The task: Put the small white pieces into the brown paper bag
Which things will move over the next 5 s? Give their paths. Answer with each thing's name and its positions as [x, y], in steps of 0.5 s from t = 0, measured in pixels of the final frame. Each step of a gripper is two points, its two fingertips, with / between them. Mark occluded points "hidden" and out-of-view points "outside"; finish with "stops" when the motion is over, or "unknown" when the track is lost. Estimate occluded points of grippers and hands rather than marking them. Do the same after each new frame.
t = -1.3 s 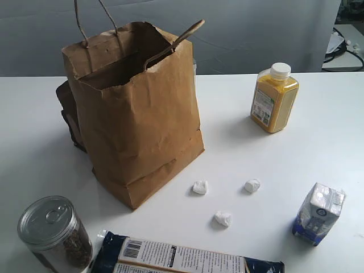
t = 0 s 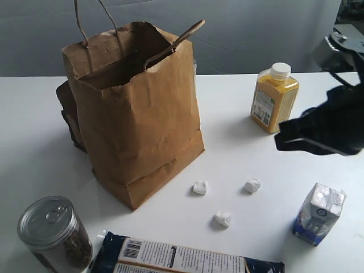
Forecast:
robot's right gripper: [283, 144]/[283, 144] [255, 146]/[257, 146] [240, 179]/[259, 178] [246, 188]/[265, 186] [254, 190]/[257, 190] [204, 172]/[207, 171] [85, 98]/[90, 97] [91, 22]/[95, 22] [94, 33]/[127, 34] [88, 37]/[142, 36] [127, 122]/[130, 121]

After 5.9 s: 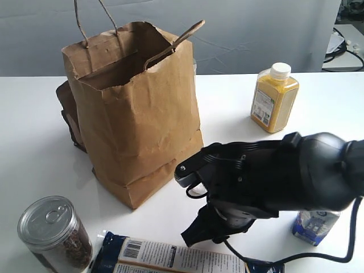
robot's right gripper: [217, 227]/[241, 211] [214, 221]/[235, 207] [225, 217]/[230, 214] [208, 203]/[218, 197] [104, 136]/[121, 131] outside [92, 9]/[120, 10] [76, 9]/[109, 12] [110, 153]/[139, 142] [206, 178]/[235, 169] [197, 186]/[226, 179]

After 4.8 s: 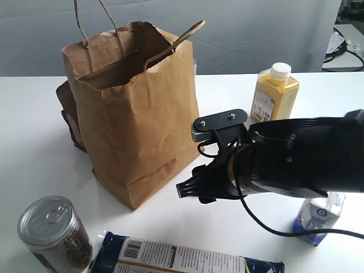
robot's right gripper: [200, 185]/[231, 177] [186, 184]/[214, 177] [186, 193]/[212, 185] [192, 185]/[210, 180] [195, 200]/[209, 195] [179, 182]/[195, 176] [99, 115]/[123, 111] outside [95, 32]/[138, 30] [130, 80]/[134, 79] [255, 124]/[259, 124]

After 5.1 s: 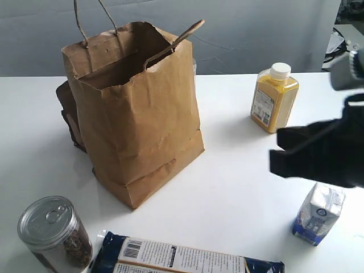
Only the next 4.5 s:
robot's right gripper: [281, 134]/[284, 134] [356, 172]/[356, 172] outside outside outside outside outside outside stops

